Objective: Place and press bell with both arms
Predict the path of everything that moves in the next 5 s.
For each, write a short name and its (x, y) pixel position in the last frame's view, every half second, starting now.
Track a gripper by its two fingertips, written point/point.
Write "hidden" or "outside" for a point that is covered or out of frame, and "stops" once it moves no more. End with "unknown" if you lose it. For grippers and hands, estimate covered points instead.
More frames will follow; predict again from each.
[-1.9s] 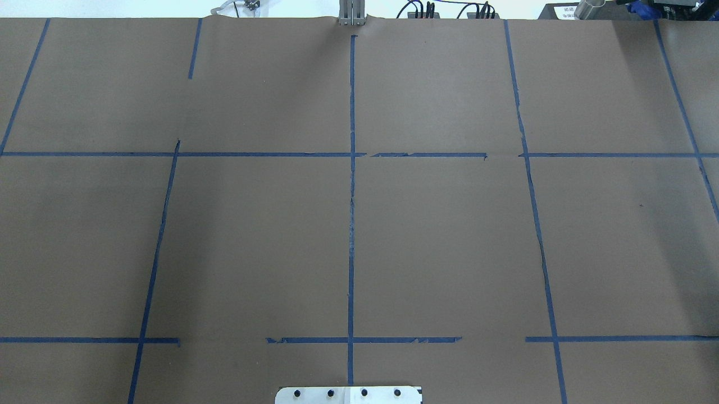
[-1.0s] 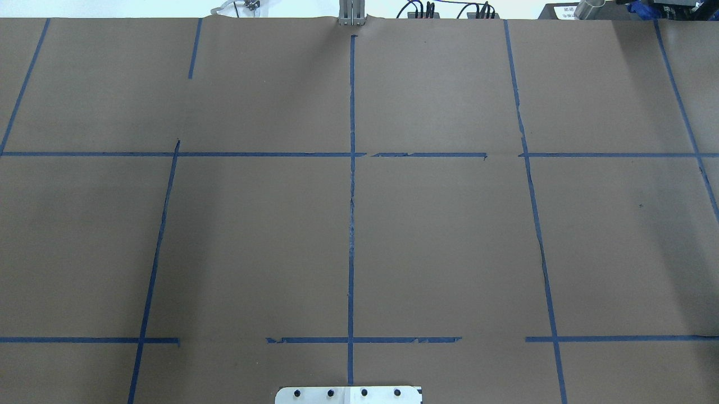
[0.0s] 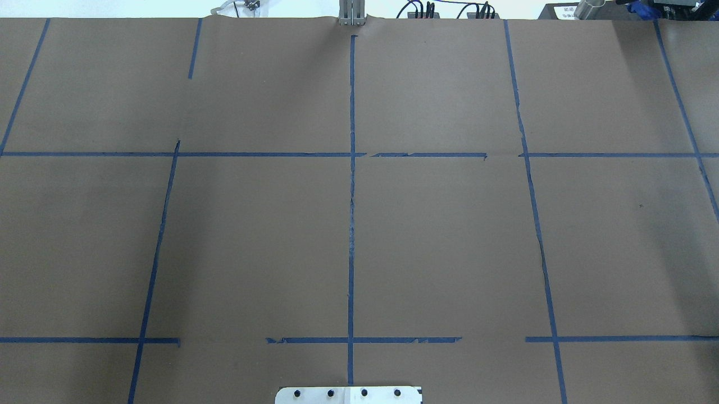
robot's left gripper: outside outside outside outside outside outside outside outside outside outside (57, 214)/(79, 218)

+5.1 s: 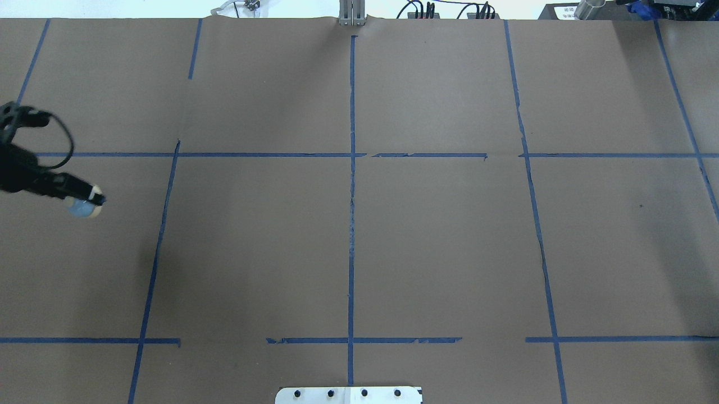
light blue bell: (83, 201) (219, 170) (329, 176) (347, 188) (351, 192) (356, 194) stops
robot's left gripper: (78, 199)/(100, 202) (216, 165)/(245, 163) (320, 175)/(349, 175) (335, 185)/(363, 186) (340, 188)/(368, 190) (333, 181)/(372, 184) (315, 144)/(357, 144) (231, 117)/(275, 114) (105, 118)/(149, 119) (24, 129)/(69, 135) (1, 136)/(48, 143)
robot's right gripper: outside outside outside outside outside outside outside (704, 173)/outside (523, 153)/(565, 160) (390, 166)/(420, 178) (367, 174)/(367, 174)

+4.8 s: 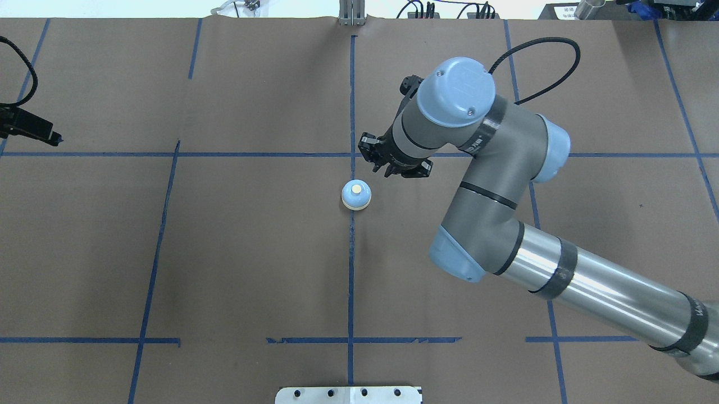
robot's left gripper: (6, 134)/(52, 141) outside/(44, 146) outside/(43, 147) outside/(43, 147) outside/(38, 151) outside outside outside outside outside outside
robot's right gripper: (372, 170)/(378, 173) (360, 183)/(360, 183) (359, 192)/(359, 192) (360, 168)/(360, 168) (439, 146)/(439, 146) (564, 129)/(595, 140) (711, 150)/outside outside outside stops

